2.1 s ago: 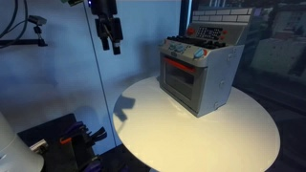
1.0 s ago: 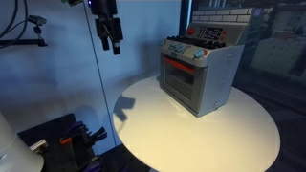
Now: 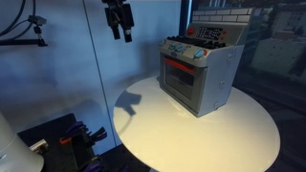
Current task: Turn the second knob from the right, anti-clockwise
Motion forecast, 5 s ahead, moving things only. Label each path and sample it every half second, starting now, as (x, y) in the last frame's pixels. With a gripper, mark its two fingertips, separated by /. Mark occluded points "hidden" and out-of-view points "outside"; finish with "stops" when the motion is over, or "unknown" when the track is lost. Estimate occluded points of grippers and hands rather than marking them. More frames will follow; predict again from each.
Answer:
gripper: (128, 42)/(118, 40) (145, 35)/(134, 33) (159, 38)/(150, 35) (167, 40)/(159, 36) (167, 41)/(160, 36) (168, 44)/(162, 38) (172, 45)/(166, 38) (173, 48)/(167, 40) (173, 49)/(168, 40) (174, 50)/(169, 40) (176, 50)/(171, 40)

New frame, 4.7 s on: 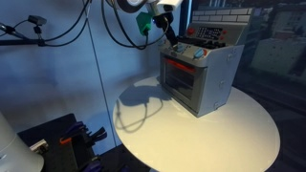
gripper: (176, 50)/(170, 40) (175, 49)/(171, 39) (175, 46)/(171, 35) (176, 46)/(173, 35) (177, 46)/(174, 35) (178, 47)/(175, 35) (177, 47)/(175, 34) (176, 47)/(175, 34) (177, 47)/(175, 34) (179, 47)/(177, 34) (179, 46)/(178, 33)

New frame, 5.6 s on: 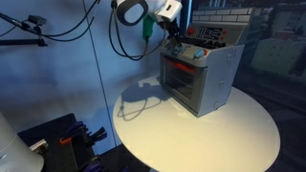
gripper: (180, 46)/(178, 33) (181, 47)/(179, 33) (182, 47)/(181, 37) (183, 47)/(182, 38) (184, 47)/(183, 44) stops

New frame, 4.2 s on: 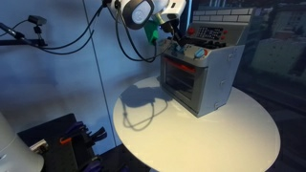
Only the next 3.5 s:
gripper: (184, 47)/(183, 45) (184, 46)/(183, 45) (184, 45)/(182, 44) (184, 44)/(182, 43) (184, 45)/(182, 44) (169, 50)/(169, 49) (161, 53)/(158, 51) (152, 53)/(147, 48)

